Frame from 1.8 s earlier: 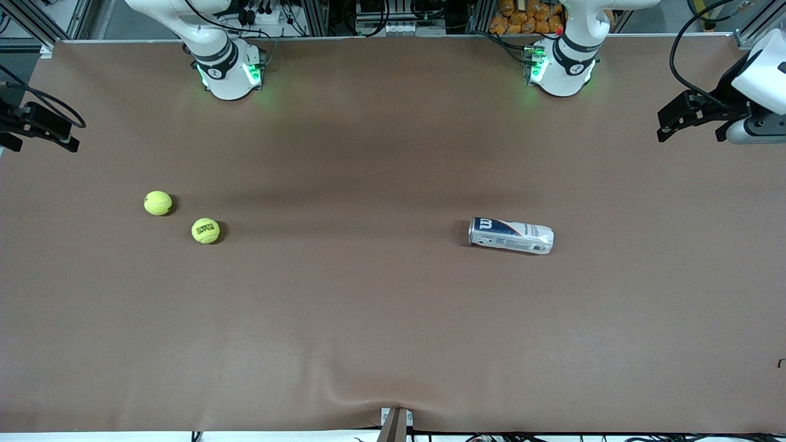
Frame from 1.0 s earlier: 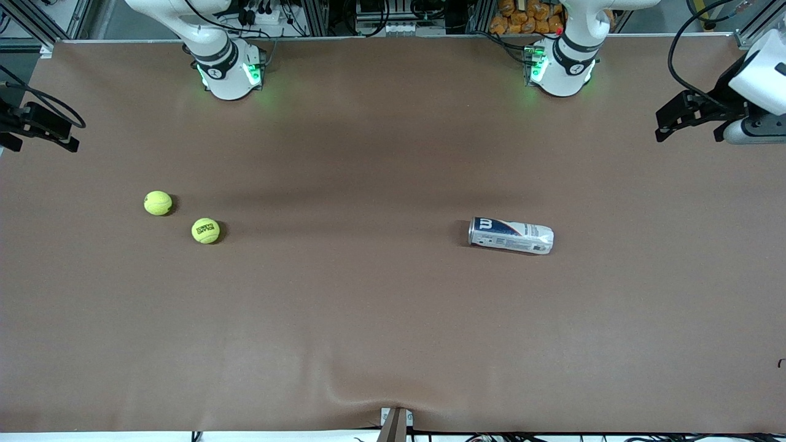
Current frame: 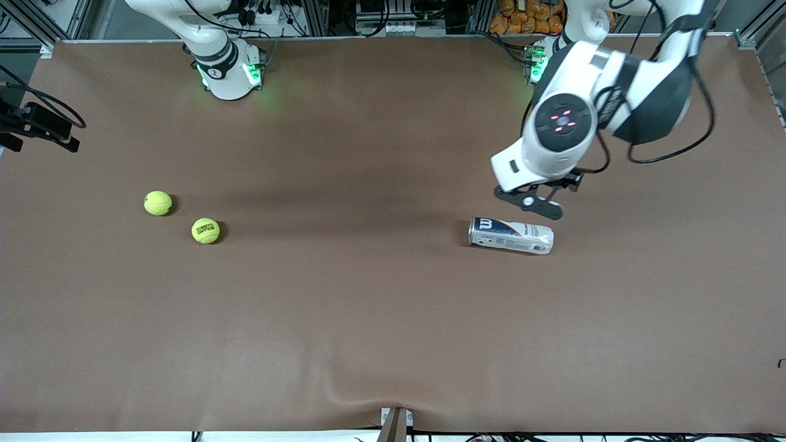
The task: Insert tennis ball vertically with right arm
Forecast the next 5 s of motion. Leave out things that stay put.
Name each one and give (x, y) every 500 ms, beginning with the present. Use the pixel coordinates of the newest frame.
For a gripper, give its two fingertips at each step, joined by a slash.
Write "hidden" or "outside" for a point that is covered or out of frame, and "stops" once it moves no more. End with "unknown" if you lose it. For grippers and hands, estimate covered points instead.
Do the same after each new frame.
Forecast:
tennis ball can: (511, 236) (511, 236) (511, 236) (511, 236) (511, 236) (511, 236) (511, 236) (511, 236) (510, 236) (508, 238) (481, 237)
robot's left gripper: (518, 170)/(557, 185) (530, 181)/(560, 205) (541, 194)/(556, 227) (536, 200)/(546, 232) (533, 210)/(538, 242) (530, 215)/(532, 247) (530, 218)/(531, 249) (533, 221)/(533, 251) (533, 225)/(533, 251) (532, 228)/(532, 252) (508, 230)/(509, 254)

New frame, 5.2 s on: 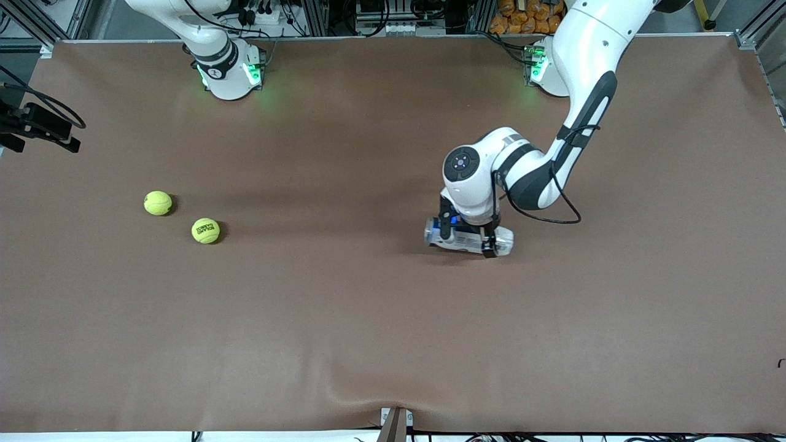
tennis ball can: (469, 237) (415, 237) (364, 231) (348, 230) (355, 233) (361, 236) (363, 236) (370, 232) stops
yellow tennis ball: (205, 231) (205, 231) (205, 231) (205, 231) (205, 231) (205, 231) (205, 231) (204, 233) (211, 243) (255, 242) (327, 231)
robot's left gripper: (491, 228)/(493, 252) (436, 231)/(442, 254) (371, 227)/(384, 249) (351, 229)/(365, 251) (357, 234)/(371, 256) (359, 233)/(373, 254) (362, 233)/(376, 255) (366, 231)/(379, 256) stops
robot's right gripper: (26, 147)/(77, 148) (28, 156)/(78, 157) (61, 193)/(105, 195) (99, 226)/(137, 229) (141, 231)/(173, 235) (175, 234)/(205, 237) (191, 232)/(219, 235) (195, 235)/(216, 237) (187, 246)/(208, 255) (240, 244)/(258, 260) (318, 227)/(333, 248)

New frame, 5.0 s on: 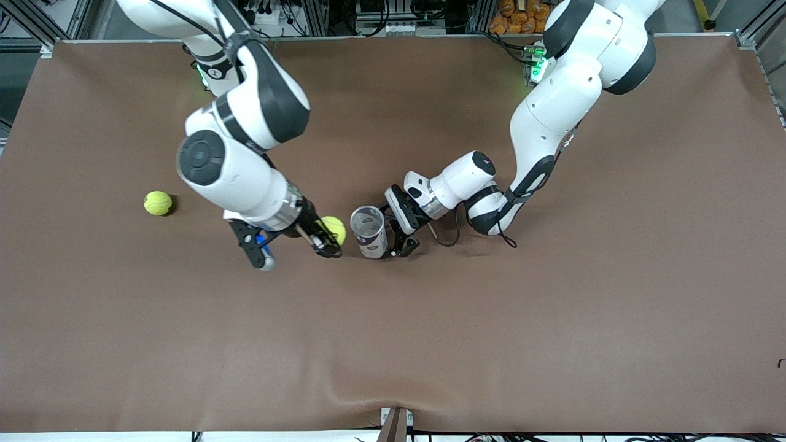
yellow tennis ball: (330, 231) (350, 223) (365, 216) stops
robot's right gripper: (320, 227)/(336, 248) (351, 219)/(366, 240) (353, 212)/(369, 232) (352, 208)/(374, 237) (315, 206)/(338, 238) (196, 231)/(226, 255) (146, 232)/(179, 243) (117, 212)/(149, 216) (136, 202)/(166, 207) (141, 201)/(170, 205) (140, 200)/(159, 202)

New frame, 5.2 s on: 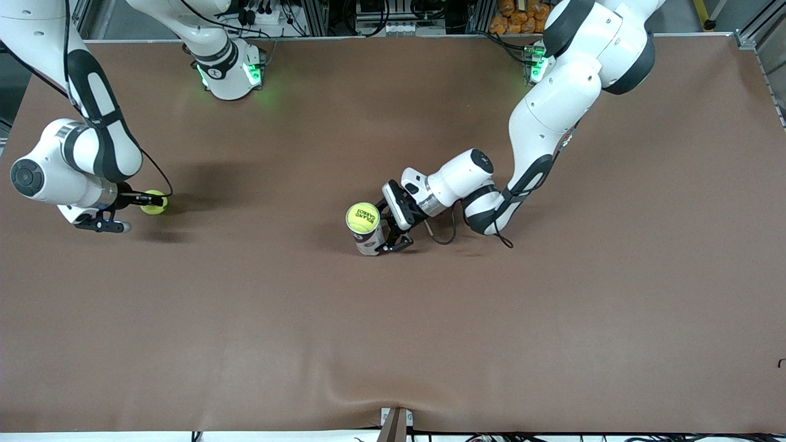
yellow tennis ball: (152, 201) (144, 213) (195, 224) (270, 219) (332, 213) (357, 212) (369, 217) (367, 223) stops
robot's right gripper: (140, 200)/(159, 202) (131, 211)/(150, 214) (184, 220)/(202, 230) (264, 207)/(279, 225) (325, 204)/(338, 225) (348, 201)/(362, 221) (360, 208)/(374, 227) (347, 203)/(368, 233) (302, 207)/(323, 242) (189, 246)/(212, 275) (120, 248)/(151, 267)

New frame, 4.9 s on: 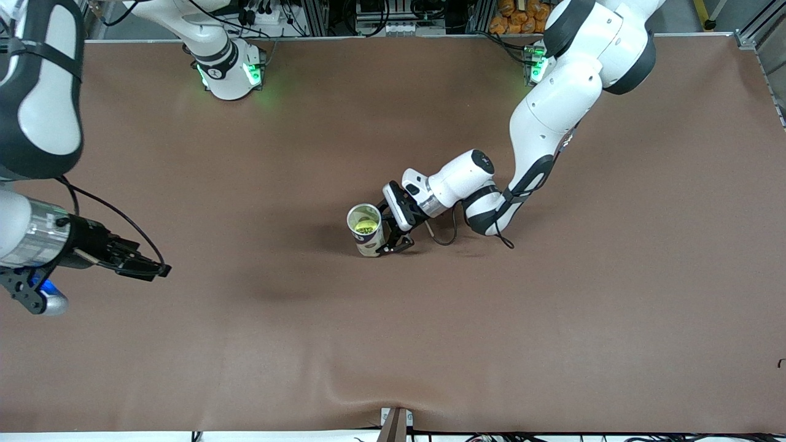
robot's left gripper: (366, 229)/(376, 251) (366, 229)/(376, 251) (367, 225)/(379, 253) (379, 224)/(391, 252) (417, 221)/(428, 250) (463, 239)/(482, 268) (503, 287)/(529, 307) (525, 309)/(554, 320) (529, 336)/(560, 339) (501, 351)/(535, 349) (539, 352)/(576, 351)
robot's right gripper: (136, 249)/(166, 271) (66, 206)/(105, 220) (32, 154)/(77, 163) (53, 146)/(101, 152) (18, 147)/(74, 151) (21, 150)/(77, 152) stops

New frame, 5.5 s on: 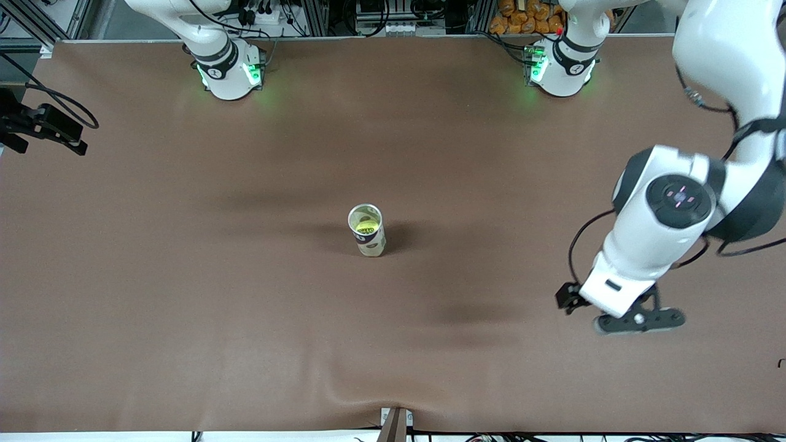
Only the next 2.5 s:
robot's left gripper: (571, 308)/(617, 304) (626, 249)/(677, 243) (624, 201)/(678, 196) (657, 180)/(715, 181) (664, 184)/(721, 184) (654, 165)/(706, 166)

